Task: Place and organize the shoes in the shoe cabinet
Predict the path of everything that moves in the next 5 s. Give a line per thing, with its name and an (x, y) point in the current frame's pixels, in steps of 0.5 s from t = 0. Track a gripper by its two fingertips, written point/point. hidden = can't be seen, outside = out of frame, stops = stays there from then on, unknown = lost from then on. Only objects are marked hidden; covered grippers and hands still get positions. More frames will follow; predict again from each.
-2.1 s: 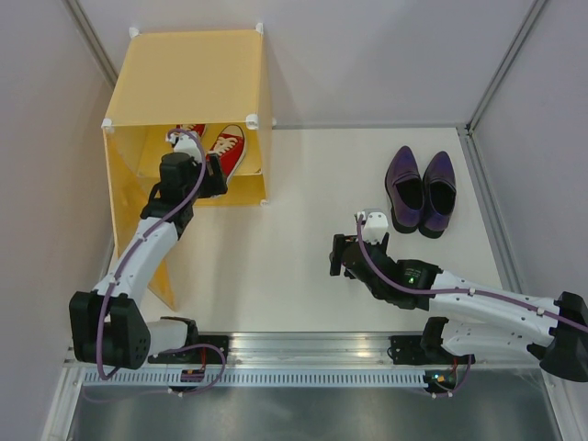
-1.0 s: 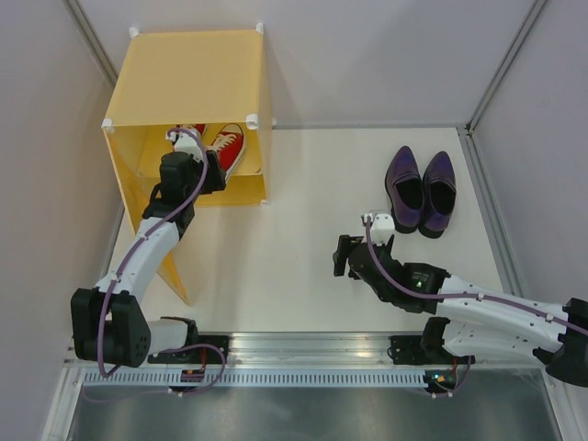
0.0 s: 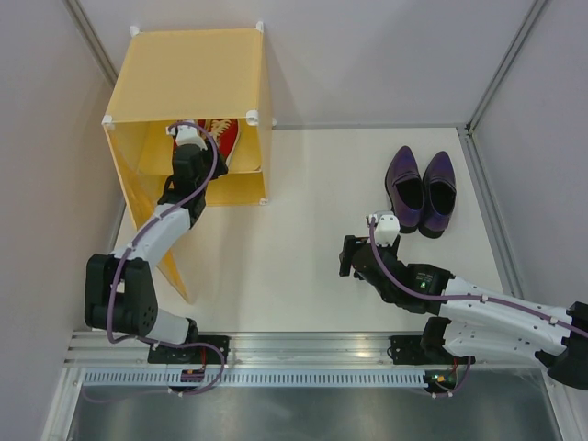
yellow cabinet door: (151, 222) (151, 222) (152, 222) (150, 223) (146, 226) (145, 226) (123, 226) (78, 222) (88, 226) (98, 227) (99, 227)
robot's left gripper: (204, 159)/(221, 155) (205, 156)/(220, 151) (204, 154)/(216, 150) (202, 156)/(218, 150) (196, 167)/(223, 159) (183, 179)/(210, 168) (134, 214)/(161, 195) (110, 233)/(135, 208) (120, 230)/(145, 208) (116, 233)/(141, 210) (123, 237)/(148, 215)
robot's right gripper: (342, 254)/(371, 253) (343, 256)/(372, 254) (344, 258)/(373, 256) (344, 258)/(373, 257) (343, 258)/(372, 257) (343, 256)/(372, 255) (341, 255)/(370, 252) (344, 243)/(374, 242) (397, 206)/(420, 215) (398, 192)/(417, 197) (388, 199)/(400, 201)

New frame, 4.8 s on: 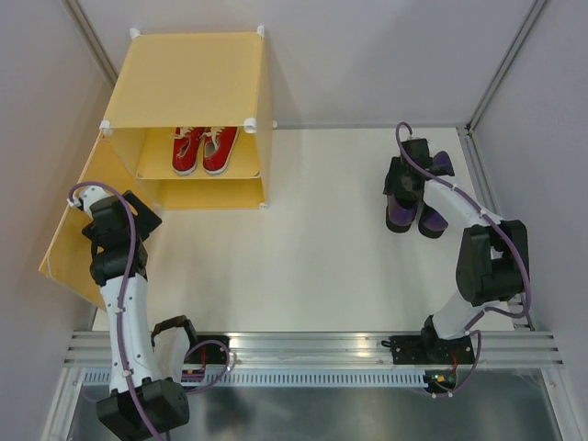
purple loafer: (402, 190) (398, 198) (349, 232) (306, 254) (273, 249) (271, 249) (271, 249) (272, 249) (275, 249) (245, 249) (208, 234)
yellow cabinet door: (98, 227) (101, 228) (103, 228) (104, 228) (101, 228) (89, 227) (80, 224) (79, 224) (80, 224) (84, 225) (90, 227)
robot's left gripper: (122, 237)/(147, 216) (124, 235)/(149, 214) (127, 236)/(152, 215) (128, 235)/(153, 214) (128, 236)/(152, 215) (110, 226)/(134, 201) (175, 217)/(199, 202) (244, 269)/(270, 262) (259, 271)/(267, 269) (232, 273)/(232, 273) (189, 260)/(189, 260)
robot's right gripper: (391, 192)/(409, 196) (388, 204)/(388, 204) (343, 238)/(343, 238) (296, 276)/(296, 276) (256, 264)/(263, 261) (251, 254)/(276, 242) (283, 250)/(313, 237) (303, 245)/(335, 236) (316, 247)/(349, 240) (323, 244)/(355, 238) (334, 238)/(367, 234)

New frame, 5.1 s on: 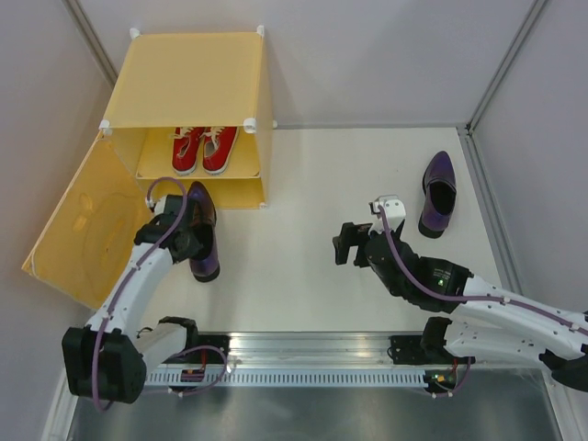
purple loafer: (202, 232) (193, 201) (195, 201) (195, 201) (195, 201) (196, 201) (196, 200) (200, 195) (200, 186) stops
yellow cabinet door: (91, 227) (102, 228) (119, 230) (132, 229) (81, 224) (85, 225) (99, 228) (119, 229) (139, 226) (134, 227) (131, 227)
robot's left gripper: (187, 253)/(187, 253) (179, 221)/(179, 221) (170, 210)/(183, 204) (157, 215)/(182, 203) (149, 229)/(174, 212) (185, 234)/(212, 223) (182, 235)/(204, 225) (183, 224)/(196, 219) (182, 213)/(196, 207) (179, 214)/(199, 205) (178, 226)/(198, 211)
robot's right gripper: (335, 238)/(368, 234) (345, 239)/(379, 235) (344, 240)/(378, 236) (344, 244)/(377, 239) (344, 248)/(377, 243) stops

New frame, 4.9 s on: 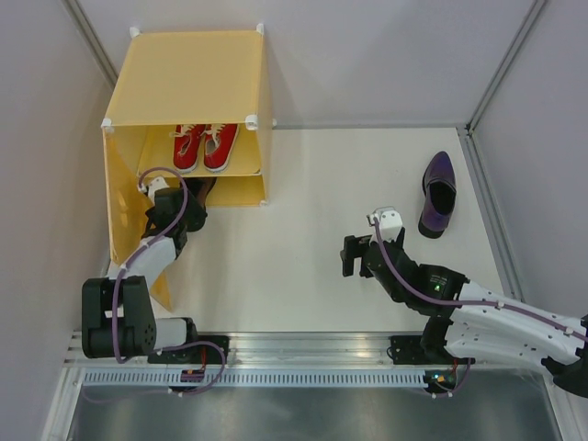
purple loafer: (199, 188) (198, 189) (198, 189) (198, 189) (198, 188) (198, 186) (197, 176) stops
yellow cabinet door: (135, 227) (111, 227) (81, 221) (78, 221) (86, 223) (94, 224) (99, 225) (99, 226) (101, 226) (107, 226) (114, 227)
robot's left gripper: (177, 223)/(198, 209) (173, 235)/(188, 213) (182, 227)/(191, 205) (187, 222)/(194, 205) (187, 220)/(194, 203) (187, 219)/(193, 202) (187, 215)/(193, 198) (183, 167)/(187, 154) (179, 192)/(190, 174) (196, 225)/(205, 205) (198, 212)/(205, 194)

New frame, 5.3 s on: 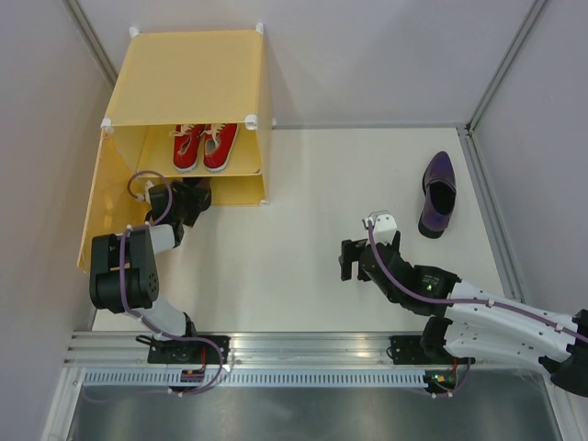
purple loafer: (438, 195) (438, 195) (438, 195) (438, 195) (438, 195) (438, 195) (438, 195) (438, 195) (410, 207) (352, 223) (289, 234)
yellow cabinet door: (118, 228) (109, 227) (107, 227) (105, 227) (105, 226) (109, 227) (118, 228) stops
robot's left gripper: (199, 208)/(207, 191) (197, 206)/(205, 189) (196, 202)/(204, 184) (195, 205)/(204, 185) (174, 219)/(187, 196) (154, 225)/(176, 205) (149, 231)/(176, 214) stops
robot's right gripper: (341, 258)/(372, 251) (342, 258)/(373, 251) (342, 259)/(374, 252) (344, 258)/(376, 253) (349, 247)/(382, 243) (397, 210)/(430, 219) (424, 195)/(447, 207) (425, 196)/(433, 200) (400, 209)/(400, 209) (328, 232)/(328, 232) (268, 238)/(273, 239)

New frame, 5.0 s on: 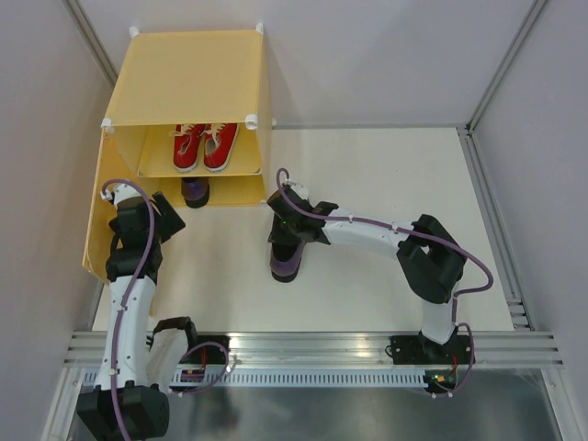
purple loafer: (289, 234) (287, 233) (287, 233) (287, 233) (287, 232) (279, 234) (249, 241) (219, 237) (223, 223) (228, 210) (231, 201)
yellow cabinet door: (121, 228) (111, 226) (89, 222) (77, 220) (88, 223) (101, 226) (120, 227) (138, 227) (142, 226) (146, 225) (149, 224)
robot's left gripper: (146, 234)/(174, 217) (148, 235)/(176, 218) (133, 246)/(155, 221) (206, 239)/(231, 229) (247, 253)/(271, 249) (261, 246)/(261, 246) (228, 262)/(228, 262) (202, 263)/(202, 263) (210, 248)/(210, 248) (212, 220)/(212, 220) (210, 208)/(217, 206)
robot's right gripper: (271, 238)/(274, 239) (260, 228)/(277, 229) (290, 234)/(308, 232) (309, 240)/(329, 236) (318, 244)/(338, 240) (322, 246)/(343, 242) (322, 246)/(343, 243) (323, 247)/(344, 244) (324, 248)/(344, 245) (327, 249)/(347, 246) (329, 249)/(350, 246)

